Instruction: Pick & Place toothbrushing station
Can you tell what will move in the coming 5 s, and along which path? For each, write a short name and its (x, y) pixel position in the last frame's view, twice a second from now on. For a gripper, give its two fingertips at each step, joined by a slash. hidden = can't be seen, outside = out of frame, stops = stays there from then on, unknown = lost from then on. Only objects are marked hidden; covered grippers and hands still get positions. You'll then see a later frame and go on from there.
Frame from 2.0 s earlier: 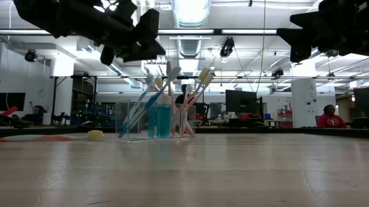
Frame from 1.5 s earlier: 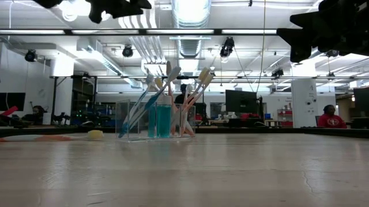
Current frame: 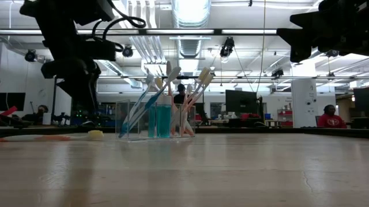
orange and white toothbrush: (51, 137) (51, 137) (51, 137) (51, 137) (50, 137) (50, 135) (76, 99) (136, 50) (172, 47) (180, 65) (184, 84)
robot's left gripper: (96, 107)/(93, 110) (99, 121)/(96, 122) (101, 125)/(99, 126) (99, 135)/(98, 137) (100, 135)/(100, 136) (99, 134)/(99, 135) (122, 86)/(122, 86) (151, 15)/(152, 14) (174, 9)/(175, 8) (183, 27)/(184, 26) (189, 50)/(190, 49)

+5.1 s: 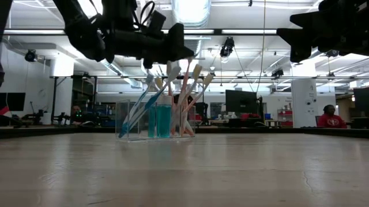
orange and white toothbrush: (184, 88) (184, 94) (185, 103) stops
robot's left gripper: (190, 52)/(191, 52) (191, 60)/(192, 59) (190, 69)/(191, 68) (189, 66)/(192, 63) (181, 27)/(186, 23) outside outside (98, 7)/(93, 0) (92, 34)/(86, 28) (94, 56)/(87, 51) (92, 57)/(86, 50)

